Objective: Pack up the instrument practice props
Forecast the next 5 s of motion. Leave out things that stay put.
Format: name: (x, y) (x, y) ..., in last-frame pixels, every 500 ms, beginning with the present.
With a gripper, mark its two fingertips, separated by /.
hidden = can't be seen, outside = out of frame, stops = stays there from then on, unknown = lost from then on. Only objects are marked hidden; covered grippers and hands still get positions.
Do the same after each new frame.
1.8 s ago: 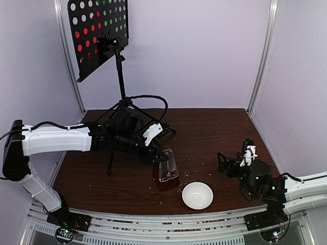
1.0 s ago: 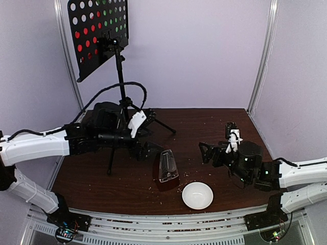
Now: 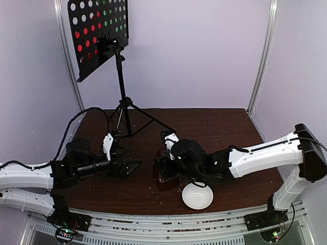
dark red metronome: (166, 169) (166, 172) (167, 173) (167, 174) (167, 174) (167, 174) (167, 174) (167, 174) (167, 175) (177, 164) (205, 149)
left gripper: (142, 162)/(141, 160) (149, 183)/(148, 180) (156, 196)/(154, 194) (159, 194)/(157, 191) (157, 190)/(155, 188) (158, 190)/(156, 188) (159, 190)/(157, 188) (158, 188)/(157, 186) (156, 187)/(155, 185) (143, 162)/(141, 160) (123, 145)/(122, 143)
right gripper: (163, 174)/(156, 159) (164, 171)/(160, 161) (165, 170)/(162, 163) (165, 170)/(162, 163) (165, 170)/(162, 163) (165, 170)/(162, 163) (165, 170)/(163, 164) (165, 170)/(163, 164) (165, 170)/(163, 164) (175, 161)/(174, 153) (204, 147)/(204, 137)

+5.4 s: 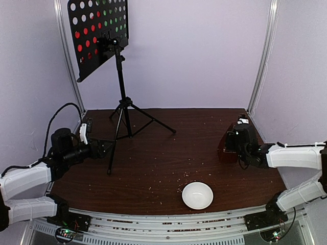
black tripod music stand: (120, 84) (120, 84) (120, 84) (120, 84) (118, 86) (115, 89) (132, 95) (141, 98) stops
red music sheet: (90, 37) (90, 37) (90, 37) (90, 37) (89, 38) (85, 41) (108, 45) (121, 47) stops
green music sheet: (112, 21) (112, 21) (112, 21) (112, 21) (109, 22) (101, 23) (108, 24) (113, 24) stops
left gripper: (115, 143)/(114, 141) (114, 137)/(113, 135) (116, 130)/(113, 126) (120, 120)/(117, 115) (122, 120)/(119, 116) (122, 126)/(120, 123) (142, 134)/(140, 132) (150, 135)/(147, 133) (132, 127)/(129, 124) (114, 118)/(112, 116) (100, 113)/(99, 111)
right gripper: (227, 142)/(228, 132) (231, 137)/(232, 120) (233, 136)/(232, 118) (232, 141)/(228, 125) (230, 146)/(225, 129) (228, 148)/(223, 131) (229, 149)/(224, 132) (222, 150)/(218, 133) (195, 153)/(191, 137) (167, 156)/(164, 141) (145, 158)/(143, 145)

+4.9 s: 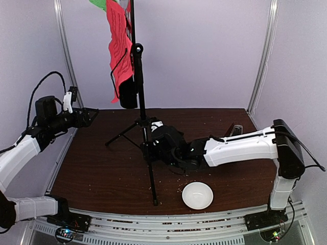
black tripod music stand: (141, 98) (142, 96) (144, 95) (145, 94) (145, 95) (143, 96) (134, 94) (131, 91) (136, 87) stops
red music sheet: (120, 47) (126, 49) (132, 51) (137, 54) (136, 55) (135, 57) (128, 54) (128, 49) (136, 44) (138, 43) (139, 42)
green music sheet: (112, 24) (108, 28) (104, 31) (98, 33) (93, 35) (90, 36) (80, 38) (83, 37) (93, 36) (96, 36) (97, 36)
white bowl: (197, 195) (200, 195) (203, 195) (206, 195) stops
left gripper: (99, 111)/(98, 109) (109, 121)/(107, 119) (120, 131)/(117, 128) (130, 141)/(127, 137) (135, 146)/(132, 141) (134, 148)/(132, 144) (129, 148)/(127, 145) (128, 141)/(126, 139) (133, 135)/(131, 132) (131, 132)/(128, 129) (124, 129)/(121, 126)
right gripper: (145, 158)/(142, 144) (147, 158)/(145, 147) (150, 157)/(149, 150) (153, 157)/(152, 152) (152, 158)/(151, 153) (151, 160)/(150, 156) (152, 162)/(151, 158) (167, 151)/(178, 141) (177, 145)/(191, 137) (185, 130)/(196, 124) (196, 102)/(202, 98)

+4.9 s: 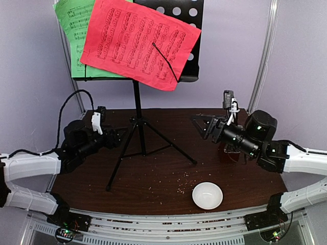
red music sheet: (139, 42) (139, 42) (139, 42) (139, 42) (139, 42) (140, 42) (140, 42) (141, 42) (141, 42) (143, 43) (156, 42)
left gripper: (128, 131)/(125, 128) (116, 128)/(114, 126) (117, 134)/(114, 131) (121, 138)/(116, 131) (132, 131)/(130, 122) (146, 107)/(145, 99) (160, 77)/(159, 72) (171, 55)/(169, 52) (171, 56)/(169, 53) (172, 56)/(171, 53) (174, 55)/(172, 52)
right gripper: (191, 118)/(200, 114) (196, 71)/(200, 67) (179, 65)/(183, 62) (176, 64)/(179, 61) (178, 59)/(180, 56) (179, 57)/(182, 55) (180, 58)/(182, 56) (180, 59)/(183, 56) (181, 58)/(183, 56) (182, 61)/(185, 59) (194, 63)/(197, 60)

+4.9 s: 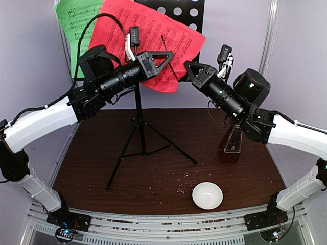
red music sheet: (146, 43) (190, 39) (219, 53) (221, 104) (200, 169) (194, 167) (201, 169) (203, 172) stops
green music sheet: (97, 36) (99, 37) (99, 37) (99, 37) (99, 37) (99, 37) (99, 37) (99, 37) (99, 37) (102, 36) (105, 37)
left gripper: (174, 55)/(172, 52) (173, 55)/(172, 52) (173, 56)/(171, 54) (170, 73)/(168, 69) (162, 106)/(154, 98) (152, 124)/(143, 116) (137, 136)/(129, 132) (131, 140)/(125, 137) (133, 141)/(129, 138) (135, 140)/(132, 138) (137, 137)/(135, 135)
right gripper: (184, 64)/(186, 61) (228, 59)/(230, 56) (255, 83)/(257, 80) (235, 135)/(238, 132) (225, 170)/(227, 160) (214, 168)/(217, 159) (224, 169)/(225, 158) (228, 164)/(225, 148) (228, 163)/(222, 146) (224, 165)/(216, 147) (219, 166)/(210, 149)

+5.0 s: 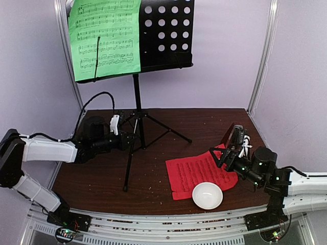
green music sheet: (105, 37) (110, 36) (115, 35) (115, 35) (115, 35) (115, 35) (115, 35) (114, 36) (116, 40) (118, 45) (113, 47)
left gripper: (137, 137)/(135, 134) (142, 136)/(140, 133) (142, 130)/(139, 127) (111, 116)/(109, 114) (94, 108)/(92, 105) (93, 109)/(91, 106) (93, 110)/(91, 107) (92, 110)/(90, 107) (85, 100)/(84, 96) (77, 84)/(75, 79) (83, 62)/(82, 60)
right gripper: (219, 166)/(210, 149) (217, 165)/(209, 148) (211, 158)/(202, 141) (184, 127)/(172, 109) (154, 96)/(141, 78) (145, 74)/(135, 61) (148, 65)/(140, 53) (139, 58)/(136, 54) (135, 62)/(134, 58) (131, 68)/(130, 65) (132, 58)/(131, 55)

